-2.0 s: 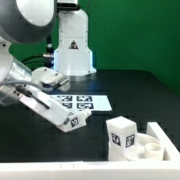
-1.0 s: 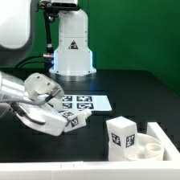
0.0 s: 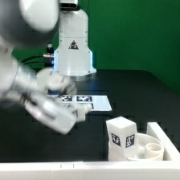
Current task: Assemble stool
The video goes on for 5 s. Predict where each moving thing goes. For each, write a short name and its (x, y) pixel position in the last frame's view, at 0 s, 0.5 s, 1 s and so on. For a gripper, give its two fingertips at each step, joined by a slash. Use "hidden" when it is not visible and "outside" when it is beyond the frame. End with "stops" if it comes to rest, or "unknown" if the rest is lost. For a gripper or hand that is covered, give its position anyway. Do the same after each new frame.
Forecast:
white stool leg with tags: (75, 112) (82, 100) (116, 75) (150, 87) (164, 97) (165, 107) (165, 117) (164, 121) (165, 120) (161, 123) (160, 125)
gripper: (59, 108)/(67, 114) (60, 99)/(69, 104) (105, 73)/(121, 77) (138, 79)/(158, 82) (154, 83)/(175, 85) (159, 90)/outside (158, 106)/(178, 106) (155, 111)/(176, 112) (156, 108)/(177, 108) (153, 113)/(173, 114) (153, 115)/(173, 116)

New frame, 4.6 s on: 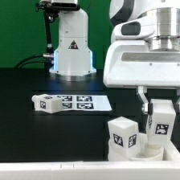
white stool leg with tags: (161, 124) (160, 125) (160, 125) (159, 126) (156, 127) (157, 128) (156, 128) (157, 129) (156, 129) (157, 129) (161, 131)
gripper: (153, 113)/(173, 114) (149, 117)/(169, 117) (149, 117)/(169, 118) (152, 116)/(172, 117) (142, 119)/(178, 121) (142, 114)/outside (132, 112)/(172, 115) (134, 115)/(171, 119) (138, 120)/(174, 125) (147, 121)/(163, 125) (153, 122)/(156, 128)

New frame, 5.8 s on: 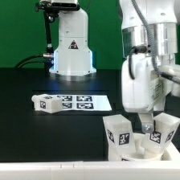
white stool leg with tags: (161, 134) (161, 134) (161, 134) (161, 134) (161, 134) (161, 134) (160, 134) (160, 134) (158, 135) (154, 135) (148, 134)
gripper: (158, 122)/(151, 130) (156, 105)/(176, 112) (148, 107)/outside (143, 113)/outside (150, 117)/outside (149, 123)/(178, 117) (149, 133)/(175, 129) (151, 131)/(171, 132) (148, 128)/(164, 135) (151, 129)/(159, 138) (153, 131)/(153, 138)

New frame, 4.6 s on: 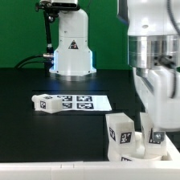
white stool leg with tags: (154, 135) (148, 134) (148, 134) (148, 134) (148, 134) (148, 134) (148, 134) (151, 135) (156, 135) stops
white stool leg with tags: (121, 134) (116, 134) (116, 134) (116, 134) (116, 134) (116, 134) (116, 134) (117, 134) (119, 134) (118, 133) (117, 134)
gripper: (153, 130)/(157, 138) (153, 130)/(153, 140) (156, 100)/(175, 109) (148, 103)/outside (142, 109)/outside (155, 115)/outside (150, 121)/(168, 112) (142, 136)/(166, 127) (146, 134)/(162, 132) (148, 131)/(167, 135) (150, 131)/(165, 137)

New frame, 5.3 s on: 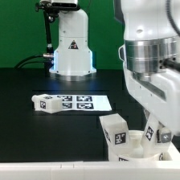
white stool leg with tags: (157, 136) (159, 136) (159, 137) (159, 137) (159, 137) (159, 137) (159, 137) (159, 137) (158, 136) (155, 134) (151, 133)
white stool leg with tags: (116, 134) (116, 134) (117, 134) (117, 134) (117, 134) (117, 134) (117, 134) (117, 134) (116, 132) (115, 126) (115, 122)
round white stool seat: (136, 150) (136, 151) (136, 151) (136, 151) (136, 151) (136, 151) (136, 151) (136, 151) (136, 151) (134, 148) (134, 146)
gripper: (154, 130)/(162, 138) (152, 128)/(163, 143) (144, 111)/(178, 117) (141, 114)/outside (149, 117)/outside (163, 122)/(174, 112) (168, 124)/(164, 114) (167, 139)/(155, 126) (162, 136)/(159, 129) (152, 132)/(159, 129) (146, 130)/(161, 130)

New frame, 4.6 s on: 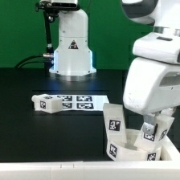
white stool leg with tags: (154, 134) (150, 133) (139, 133) (127, 132) (122, 133) (120, 136) stops
white stool leg with tags: (115, 124) (115, 121) (118, 118) (127, 120) (131, 122) stops
round white stool seat: (134, 147) (134, 146) (133, 145) (134, 148) (136, 150) (136, 152) stops
gripper: (151, 132)/(160, 129) (141, 129)/(159, 130) (130, 128)/(150, 132) (119, 128)/(135, 136) (116, 128)/(126, 137) (112, 123)/(129, 139) (101, 97)/(122, 110) (93, 96)/(115, 107) (79, 87)/(107, 93) (59, 96)/(91, 98) (56, 99)/(89, 98)

